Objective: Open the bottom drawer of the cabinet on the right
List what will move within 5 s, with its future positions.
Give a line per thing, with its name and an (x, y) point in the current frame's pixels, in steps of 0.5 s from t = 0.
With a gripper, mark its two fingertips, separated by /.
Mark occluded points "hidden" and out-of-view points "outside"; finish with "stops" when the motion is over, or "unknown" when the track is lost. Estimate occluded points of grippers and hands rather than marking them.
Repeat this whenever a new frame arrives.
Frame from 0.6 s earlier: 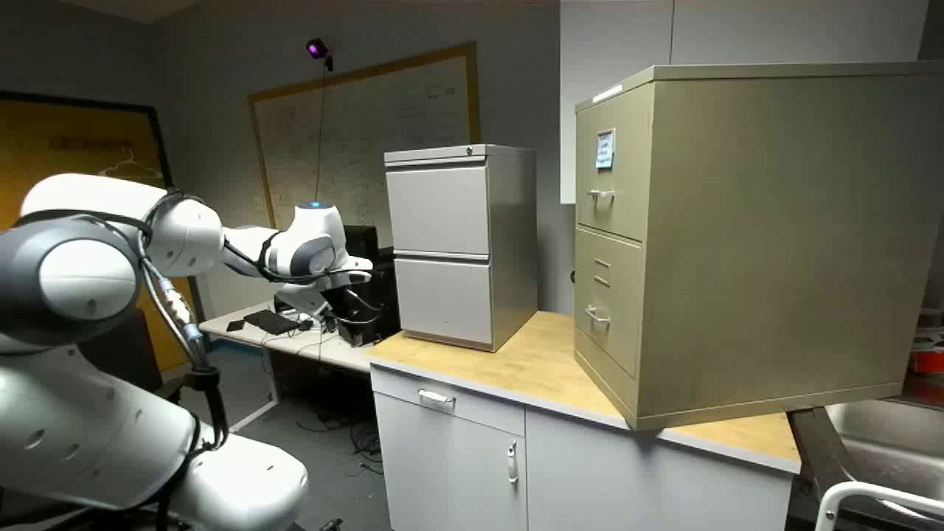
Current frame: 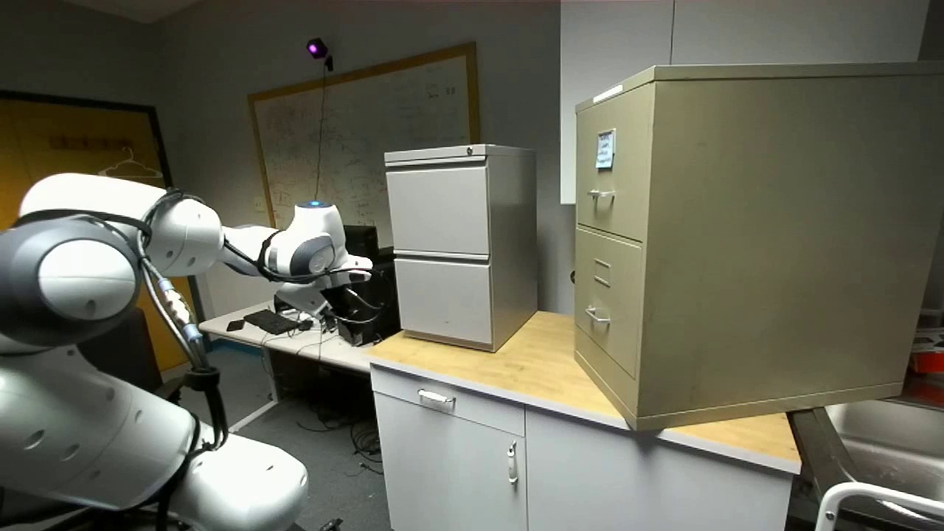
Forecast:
olive filing cabinet drawer: (608, 301) (608, 301) (608, 301) (608, 301) (608, 301) (608, 301) (608, 301) (606, 302) (596, 306) (586, 309) (569, 314)
gripper: (357, 342)/(333, 328) (385, 324)/(363, 309) (454, 293)/(436, 273) (523, 293)/(512, 268) (569, 307)/(564, 278) (594, 330)/(594, 301) (602, 346)/(604, 322) (601, 328)/(601, 321) (591, 325)/(591, 323) (558, 330)/(558, 327) (509, 337)/(509, 334)

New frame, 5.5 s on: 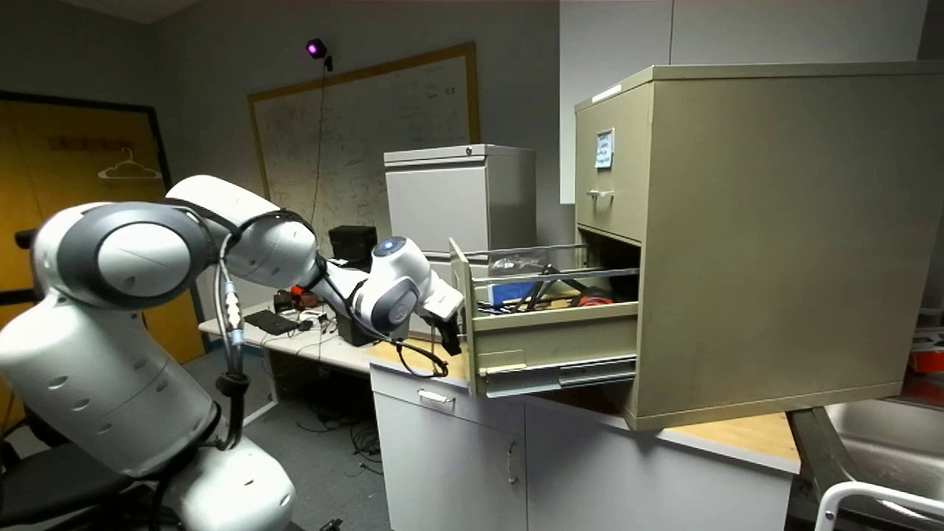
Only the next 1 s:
gripper: (460, 343)/(460, 340) (443, 350)/(440, 335) (439, 350)/(435, 334)

